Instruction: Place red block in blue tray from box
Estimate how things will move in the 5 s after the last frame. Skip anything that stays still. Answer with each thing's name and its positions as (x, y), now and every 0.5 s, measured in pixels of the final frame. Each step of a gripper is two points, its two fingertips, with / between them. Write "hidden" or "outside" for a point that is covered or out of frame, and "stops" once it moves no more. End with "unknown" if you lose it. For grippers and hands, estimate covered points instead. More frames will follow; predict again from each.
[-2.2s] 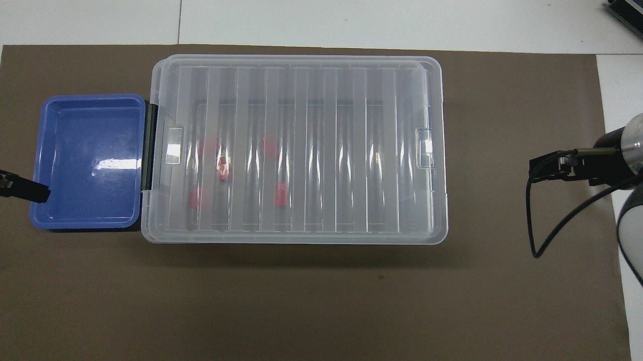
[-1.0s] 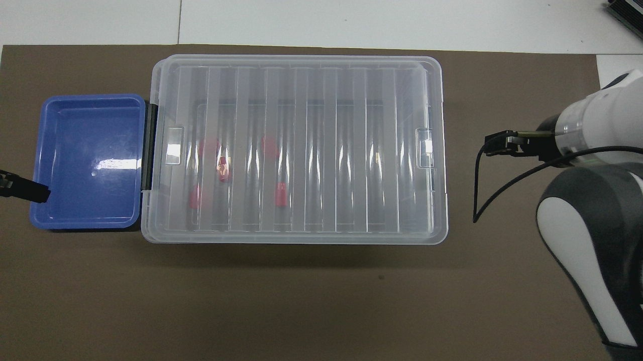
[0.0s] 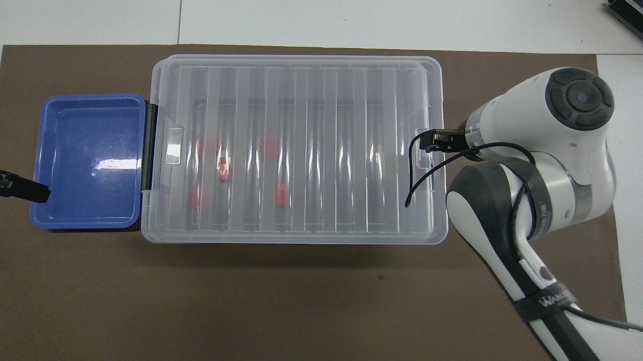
clear plastic box lid: (296, 148) (297, 148) (321, 148) (358, 148) (381, 149) (403, 149) stops
red block: (225, 169) (225, 169) (225, 169) (225, 169) (225, 169) (225, 169) (225, 169) (225, 169) (225, 169) (225, 171) (194, 164)
robot's left gripper: (40, 194)/outside (40, 194)/outside (40, 194)/outside (40, 194)/outside (43, 194)/outside (125, 154)/(71, 165) (208, 153)/(167, 168) (233, 162)/(199, 176) (240, 162)/(208, 174) (232, 166)/(218, 171) (212, 157)/(199, 162)
robot's right gripper: (472, 152)/(431, 147) (467, 154)/(426, 151) (497, 151)/(456, 150) (534, 145)/(493, 150) (564, 143)/(524, 154) (576, 145)/(536, 155) (584, 145)/(540, 152) (576, 147)/(525, 143) (579, 156)/(524, 149) (587, 164)/(533, 156) (588, 164)/(533, 157)

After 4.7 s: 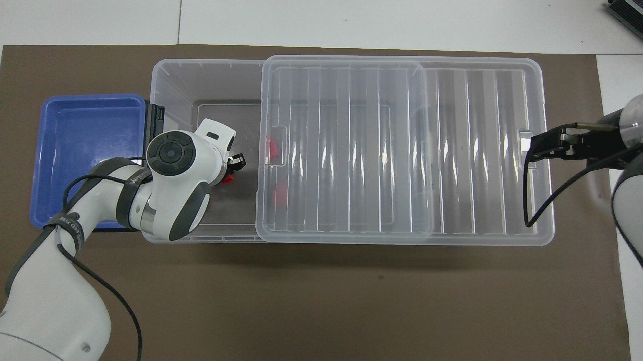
clear plastic box lid: (404, 149) (404, 149) (404, 149) (404, 149) (404, 149) (404, 149) (404, 149) (393, 149) (357, 149) (312, 148) (297, 148)
red block: (225, 171) (177, 159) (86, 146) (83, 160) (94, 176) (98, 184) stops
robot's left gripper: (229, 168)/(216, 173) (196, 153)/(180, 158) (86, 140)/(68, 141) (94, 159)/(79, 159) (94, 176)/(80, 176) (106, 185)/(92, 185) (114, 185)/(86, 185) (97, 163)/(53, 160) (62, 165)/(5, 160) (60, 176)/(1, 170) (66, 169)/(9, 163)
robot's right gripper: (588, 164)/(534, 156) (588, 165)/(533, 157) (584, 167)/(530, 160) (584, 150)/(556, 147) (575, 146)/(575, 146) (566, 146)/(566, 145) (563, 147)/(562, 147) (542, 145)/(542, 145) (506, 145)/(506, 145) (459, 153)/(458, 153) (448, 159)/(448, 159)

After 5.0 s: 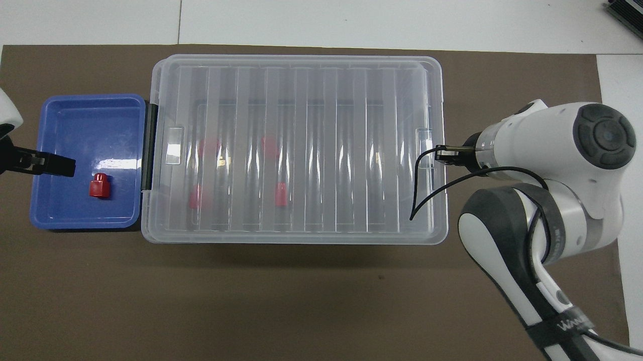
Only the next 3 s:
robot's left gripper: (67, 169)/(10, 162) (75, 166)/(19, 159) (83, 165)/(30, 160) (86, 165)/(33, 160) (86, 165)/(34, 160) (85, 159)/(32, 154) (92, 155)/(41, 151)
robot's right gripper: (448, 159)/(448, 159) (453, 158)/(452, 158) (501, 161)/(490, 158) (574, 161)/(525, 148) (593, 166)/(538, 158) (588, 170)/(534, 164) (587, 170)/(533, 165)

